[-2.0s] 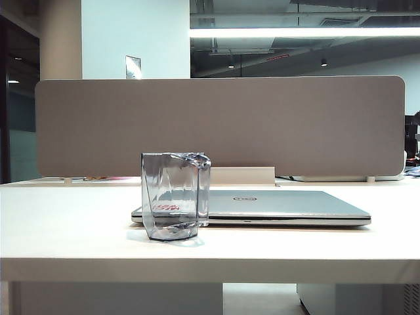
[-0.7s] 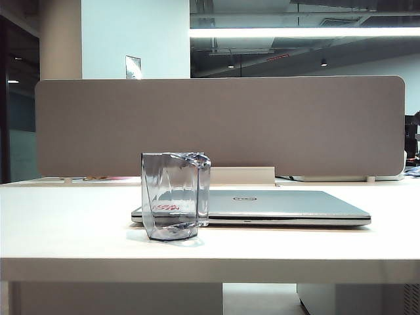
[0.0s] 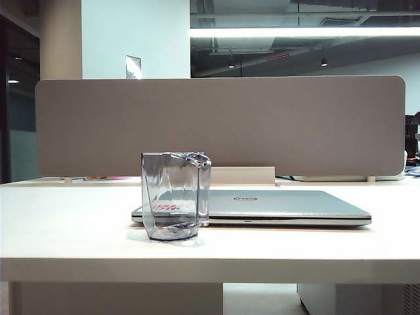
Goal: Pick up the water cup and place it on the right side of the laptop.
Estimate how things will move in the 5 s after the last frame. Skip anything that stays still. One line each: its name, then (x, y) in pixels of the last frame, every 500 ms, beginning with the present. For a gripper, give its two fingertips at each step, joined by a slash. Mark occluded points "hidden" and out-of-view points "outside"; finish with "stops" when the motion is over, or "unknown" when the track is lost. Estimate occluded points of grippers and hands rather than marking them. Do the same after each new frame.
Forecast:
robot's right gripper: outside outside (380, 69)/(380, 69) (327, 132)/(327, 132) (288, 148)/(292, 151) (262, 142)/(275, 156) (219, 150)/(231, 163) (211, 159)/(227, 166) (198, 171)/(214, 179) stops

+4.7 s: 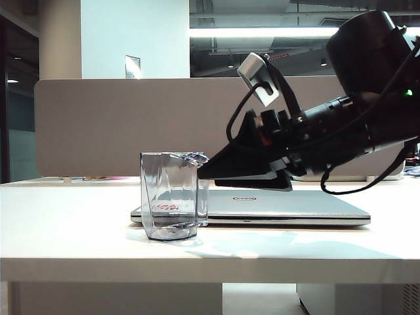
clear cup with handle: (173, 196) (173, 196) (173, 196) (173, 196) (176, 196) (181, 196) (184, 196) (186, 196) (186, 196) (187, 196) (189, 196)
robot's left gripper: outside outside (111, 138)/(111, 138) (176, 155)/(176, 155) (185, 175)/(185, 175) (198, 162)/(198, 162) (229, 157)/(229, 157) (228, 157)/(228, 157) (234, 151)/(234, 151) (259, 137)/(259, 137) (226, 62)/(226, 62)
robot's right gripper: (199, 174)/(215, 181) (198, 173)/(215, 180) (200, 175)/(217, 182) (209, 190)/(226, 198) (211, 193)/(227, 200) (213, 195)/(230, 202) (219, 200)/(238, 205) (229, 205)/(249, 208) (225, 188)/(244, 192) (228, 180)/(244, 183) (229, 176)/(245, 179)

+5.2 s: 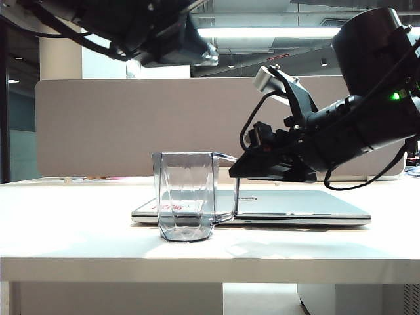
clear cup with handle: (191, 196) (195, 196) (196, 196) (195, 196) (199, 196) (210, 163) (273, 148) (344, 146) (374, 161) (393, 178) (396, 184)
robot's left gripper: (215, 57)/(215, 57) (209, 75)/(209, 75) (207, 76)/(207, 76) (207, 76)/(207, 76) (207, 76)/(207, 76) (207, 76)/(207, 76) (199, 60)/(199, 60) (197, 62)/(197, 62) (196, 67)/(196, 67) stops
robot's right gripper: (232, 174)/(248, 176) (237, 174)/(254, 176) (230, 177)/(247, 179) (231, 189)/(240, 190) (234, 189)/(236, 189) (238, 151)/(239, 151) (310, 134)/(311, 134) (379, 137)/(380, 137) (410, 154)/(411, 154) outside outside

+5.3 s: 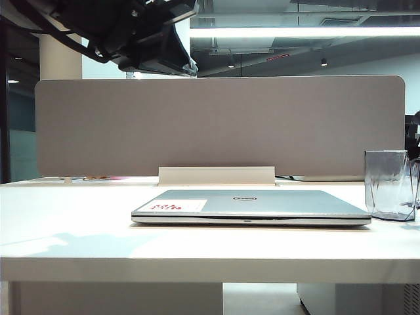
robot's left gripper: (196, 70)/(196, 70) (196, 70)/(196, 70) (196, 70)/(196, 70) (194, 80)/(194, 80) (192, 81)/(192, 81) (189, 82)/(189, 82) (182, 92)/(182, 92) stops

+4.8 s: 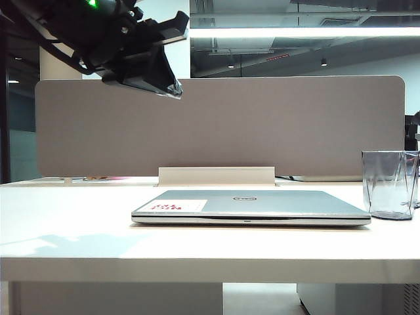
robot's left gripper: (180, 91)/(180, 91) (180, 91)/(180, 91) (180, 91)/(180, 91) (139, 68)/(139, 68) (78, 73)/(78, 73) (7, 92)/(7, 92) outside outside outside outside outside

